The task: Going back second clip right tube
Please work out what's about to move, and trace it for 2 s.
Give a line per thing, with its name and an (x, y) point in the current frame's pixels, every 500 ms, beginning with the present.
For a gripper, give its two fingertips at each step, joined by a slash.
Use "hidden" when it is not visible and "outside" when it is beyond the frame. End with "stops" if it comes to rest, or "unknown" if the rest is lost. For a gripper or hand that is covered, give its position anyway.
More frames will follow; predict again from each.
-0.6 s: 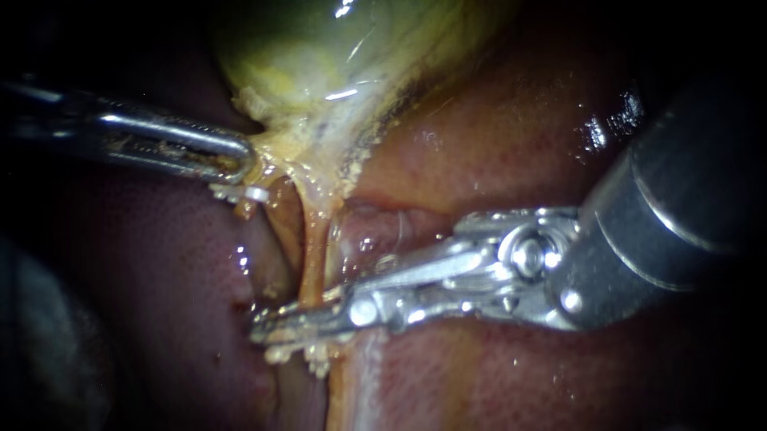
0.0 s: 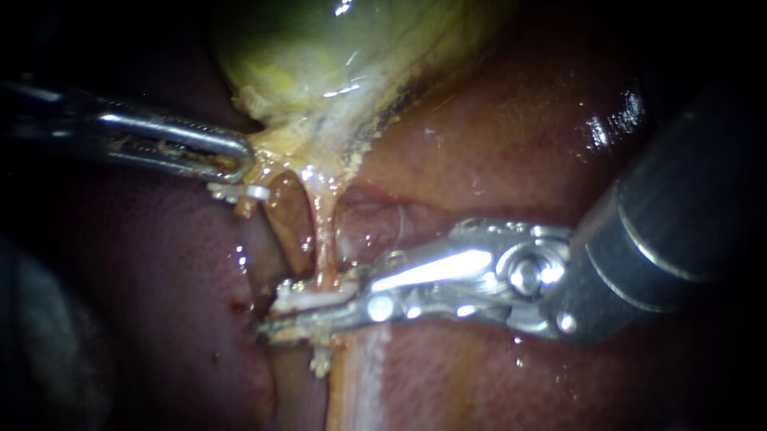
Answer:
white surgical clip: (314, 298) (331, 293) (333, 295) (333, 296) (352, 305)
green gallbladder: (351, 57) (351, 57) (351, 57) (351, 57) (364, 66)
thin orange tissue tube: (327, 296) (337, 295) (337, 296) (337, 296) (358, 304)
left gripper: (259, 154)/(252, 175) (259, 154)/(252, 175) (259, 154)/(252, 175) (259, 154)/(252, 175) (302, 162)/(290, 185)
right gripper: (279, 290)/(260, 334) (325, 259)/(300, 323) (389, 231)/(371, 306) (463, 208)/(459, 289) (466, 208)/(462, 290)

